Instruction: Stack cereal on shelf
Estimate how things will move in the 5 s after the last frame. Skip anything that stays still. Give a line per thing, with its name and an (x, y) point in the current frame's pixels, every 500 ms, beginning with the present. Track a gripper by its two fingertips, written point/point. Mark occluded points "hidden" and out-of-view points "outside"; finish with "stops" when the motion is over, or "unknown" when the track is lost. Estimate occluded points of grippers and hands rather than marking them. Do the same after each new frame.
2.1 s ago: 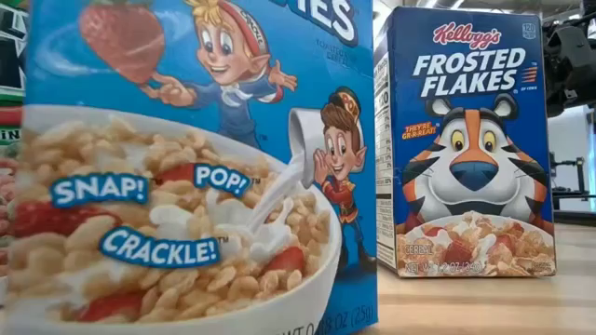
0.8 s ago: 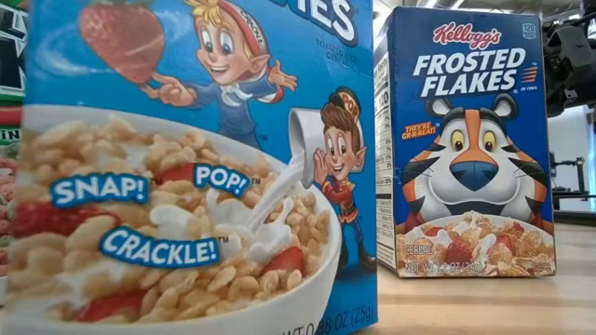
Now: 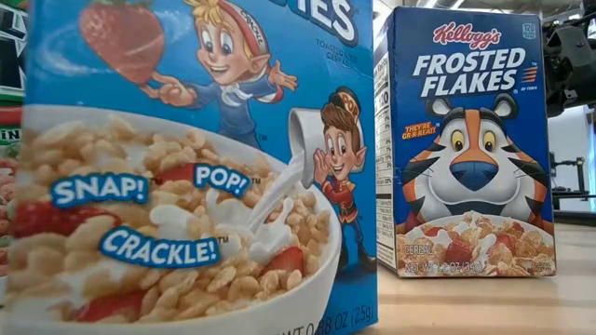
robot's left gripper: (144, 97)/(124, 63) (158, 91)/(160, 50) (162, 73)/(162, 34) (163, 68)/(161, 28) (163, 69)/(161, 29) (159, 91)/(163, 54) (157, 100)/(162, 64) (156, 101)/(162, 64) (155, 105)/(162, 68) stops
robot's right gripper: (473, 100)/(466, 119) (470, 95)/(466, 120) outside/(467, 17) outside outside outside/(545, 39) outside outside outside outside outside

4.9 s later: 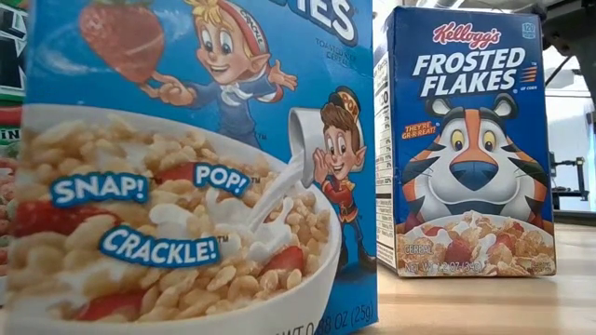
robot's right gripper: outside (584, 57)/(539, 71) (451, 61)/(436, 59) (382, 102)/(372, 96) (382, 140)/(371, 135) (386, 136)/(372, 130) (385, 135)/(369, 128) (379, 132)/(364, 124) (377, 86)/(372, 87) (393, 119)/(392, 120) (389, 120)/(388, 121)

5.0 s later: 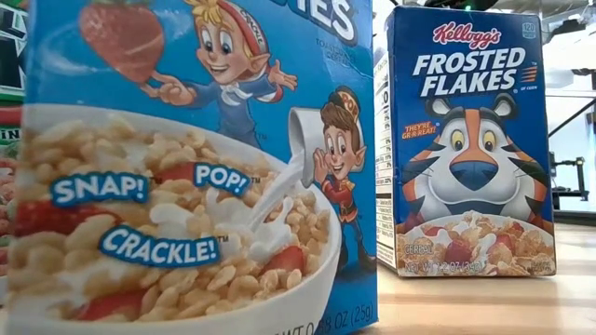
robot's left gripper: (150, 117)/(161, 83) (150, 117)/(160, 84) (149, 118)/(160, 85) (149, 118)/(160, 85) (149, 118)/(160, 85) (149, 118)/(160, 85) (151, 117)/(160, 81) (153, 111)/(160, 74) (158, 66)/(151, 19) (150, 59)/(135, 6) (148, 66)/(136, 15)
robot's right gripper: (389, 120)/(388, 121) (390, 124)/(390, 124) (387, 139)/(386, 139) (381, 136)/(381, 136) (384, 136)/(383, 136) (390, 135)/(390, 134) (433, 60)/(421, 69) outside/(499, 2) outside outside/(389, 22) outside/(403, 77)

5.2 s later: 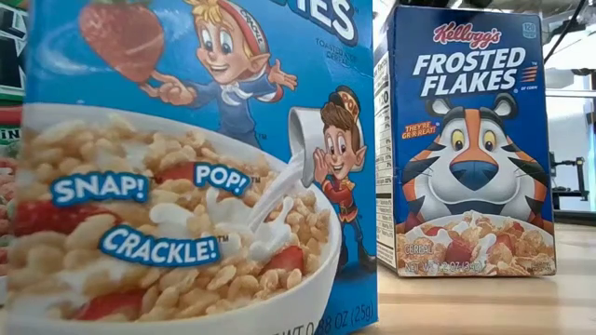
Frosted Flakes cereal box: (464, 142) (464, 142) (464, 142) (459, 144) (458, 144) (443, 115) (428, 87) (413, 58) (397, 55) (381, 52) (389, 83)
robot's left gripper: (149, 69)/(137, 18) (148, 79)/(140, 30) (146, 92)/(141, 44) (144, 96)/(141, 49) (142, 101)/(140, 55) (141, 104)/(139, 58) (141, 104)/(139, 58) (141, 104)/(139, 58) (143, 104)/(140, 59) (145, 105)/(144, 61) (151, 109)/(154, 70)
robot's right gripper: (472, 2)/(404, 85) (480, 6)/(408, 82) (473, 23)/(408, 86) (465, 31)/(414, 83) (462, 32)/(417, 83) (458, 38)/(425, 78) (424, 12)/(407, 45) outside/(391, 12) outside (385, 12)/(373, 17) (394, 55)/(379, 58)

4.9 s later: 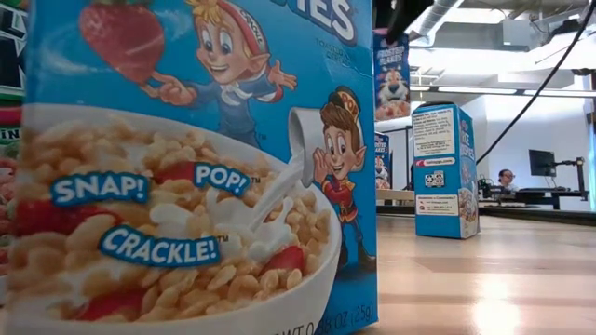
Frosted Flakes cereal box: (386, 75) (401, 113) (403, 146) (402, 154) stops
robot's left gripper: (150, 108)/(150, 67) (151, 114)/(161, 82) stops
robot's right gripper: (391, 47)/(377, 50) (411, 86)/(397, 87) (408, 121)/(395, 119) (406, 132)/(393, 131) (410, 135)/(391, 133) (411, 137)/(391, 133) (405, 133)/(388, 129) (407, 126)/(387, 119) (410, 89)/(408, 94) (413, 132)/(413, 133) (407, 146)/(407, 146)

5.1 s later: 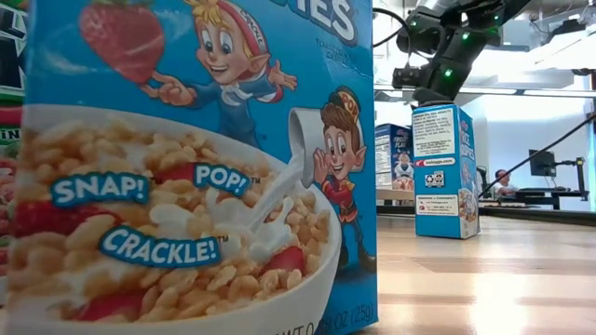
robot's right gripper: (408, 147)/(408, 146) (410, 122)/(410, 122) (444, 68)/(438, 74) (479, 50)/(427, 76) (475, 117)/(419, 126) (469, 124)/(425, 131) (469, 127)/(434, 133) (450, 97)/(426, 104) (372, 39)/(359, 44) (352, 111)/(341, 109) (349, 117)/(337, 113)

